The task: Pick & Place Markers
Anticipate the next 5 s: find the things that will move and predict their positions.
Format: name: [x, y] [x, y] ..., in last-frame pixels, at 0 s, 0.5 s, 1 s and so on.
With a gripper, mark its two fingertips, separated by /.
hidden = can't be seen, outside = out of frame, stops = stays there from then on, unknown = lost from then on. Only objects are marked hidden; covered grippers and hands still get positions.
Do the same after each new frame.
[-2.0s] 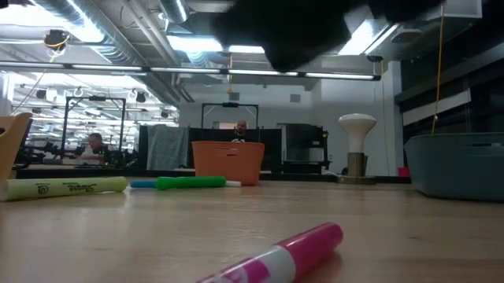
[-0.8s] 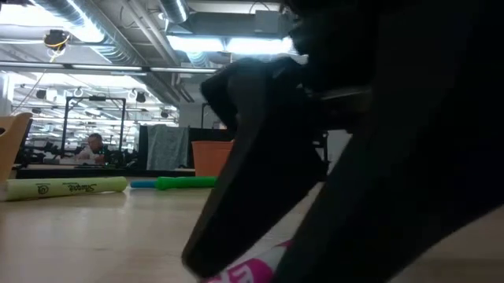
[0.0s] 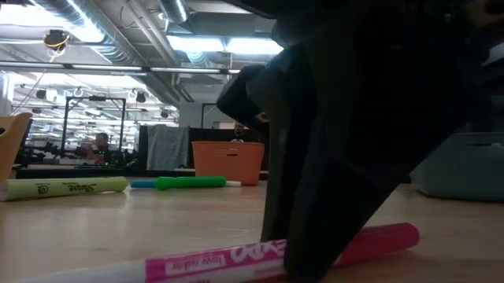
pink Expo marker: [236, 262] [197, 226] [118, 153] [50, 75] [24, 19] [39, 5] [50, 3] [58, 2] [55, 3] [45, 2] hidden
robot's left gripper: outside outside outside [89, 2]/[89, 2] [101, 18]/[101, 18] [76, 13]/[67, 7] outside outside outside outside outside
robot's right gripper: outside/[283, 276] [229, 233]/[226, 232] [129, 168]/[133, 173] [45, 84]/[52, 95] outside outside outside outside outside outside outside/[59, 22]

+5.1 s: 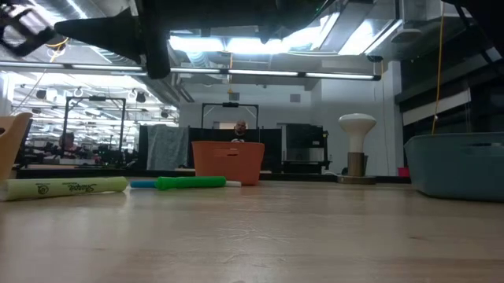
green highlighter: [191, 182] [191, 182] [191, 182] [191, 182] [191, 182] [191, 182] [193, 183] [202, 183] [203, 184] [165, 178] [182, 154]
yellow Sharpie highlighter: [57, 189] [57, 189] [57, 189] [57, 189] [57, 189] [57, 189] [57, 189] [57, 189] [57, 189] [33, 189] [28, 189]
robot's left gripper: outside outside outside [58, 41]/[32, 28] [117, 44]/[110, 39] [128, 47]/[123, 43] [135, 42]/[129, 36] [138, 40]/[132, 35] [139, 45]/[134, 41] [139, 45]/[133, 39] [130, 33]/[123, 27]
robot's right gripper: outside/[59, 26] outside/[58, 29] outside/[61, 41] [115, 133]/[134, 138] [168, 118]/[172, 122] [185, 147]/[185, 142] [191, 175]/[186, 165] [188, 192]/[186, 186] [188, 194]/[188, 192] [130, 175]/[135, 175] [142, 155]/[145, 157]

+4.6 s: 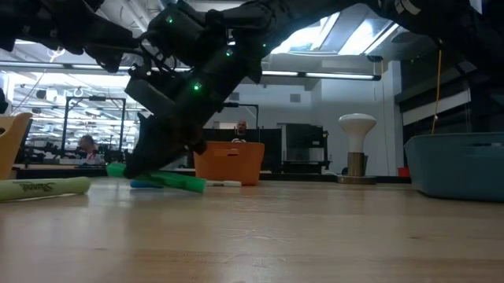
green highlighter: [156, 177] [189, 148] [222, 119] [232, 105] [217, 96] [224, 94] [232, 94] [238, 106] [239, 114] hidden hidden
robot's left gripper: [138, 44]/[132, 39] [130, 37]/[123, 30] [127, 48]/[120, 42] [126, 53]/[119, 47] [127, 57]/[121, 51] [127, 61]/[121, 55] [128, 61]/[123, 56] [128, 62]/[122, 56] stops
robot's right gripper: [128, 174]/[133, 174] [149, 144]/[152, 147] [198, 120]/[199, 124] [212, 105]/[213, 107] [198, 94]/[202, 94] [213, 88]/[219, 88] [222, 90]/[228, 91] [228, 97]/[234, 98] [229, 116]/[235, 117] [224, 117]/[237, 118] [209, 115]/[222, 119]

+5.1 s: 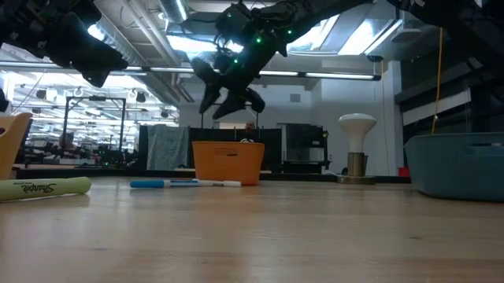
robot's left gripper: [127, 66]/[121, 60] [126, 65]/[121, 60] [126, 65]/[121, 60] [126, 66]/[121, 60] [122, 58]/[116, 53] [129, 61]/[125, 57] [135, 67]/[133, 63] [137, 71]/[135, 67] stops
robot's right gripper: [202, 112]/[214, 117] [154, 66]/[162, 77] [131, 48]/[133, 54] [134, 111]/[136, 112] [156, 133]/[158, 132] [159, 138]/[160, 137] [165, 143]/[165, 141] [171, 173]/[171, 169] [183, 180]/[183, 176] [181, 170]/[181, 166] [155, 137]/[155, 134]

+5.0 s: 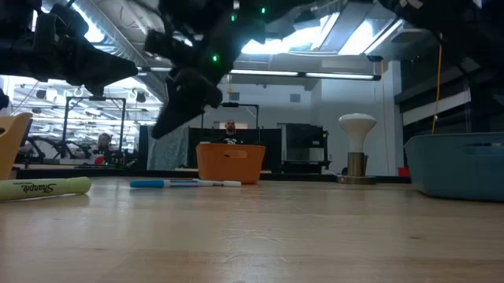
blue Expo marker: [172, 184] [172, 184] [172, 184] [174, 184] [178, 185] [171, 189] [164, 192] [184, 191] [208, 191] [237, 192] [244, 192]
robot's right gripper: [155, 137]/[155, 134] [163, 159]/[160, 152] [160, 167]/[157, 161] [166, 186]/[165, 181] [175, 191]/[175, 191] [167, 199]/[167, 199] [152, 198]/[152, 198] [140, 173]/[139, 175] [205, 201]/[204, 201] [241, 206]/[239, 206] [244, 207]/[242, 206]

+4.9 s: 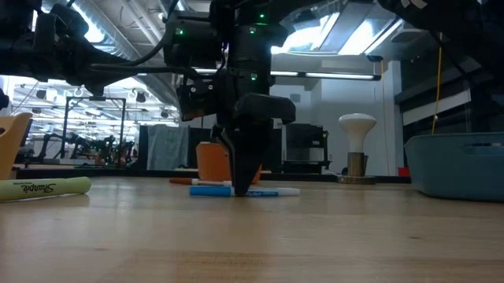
blue Expo marker: [244, 192] [244, 191] [243, 191] [238, 182] [213, 136] [187, 111] [162, 102] [149, 93] [143, 88] stops
robot's left gripper: [137, 71]/[134, 67] [137, 71]/[134, 67] [137, 71]/[134, 67] [137, 71]/[135, 67] [137, 71]/[134, 67] [137, 63]/[135, 59] [129, 65]/[123, 61] [123, 76]/[108, 67] [133, 65]/[115, 53] [132, 67]/[124, 62] [129, 68]/[126, 66]
robot's right gripper: [244, 207]/[243, 206] [240, 207]/[238, 204] [239, 207]/[237, 204] [235, 204]/[235, 203] [193, 128]/[194, 129] [191, 115]/[191, 117] [150, 97]/[153, 98] [143, 91]/[146, 93] [129, 77]/[132, 79] stops

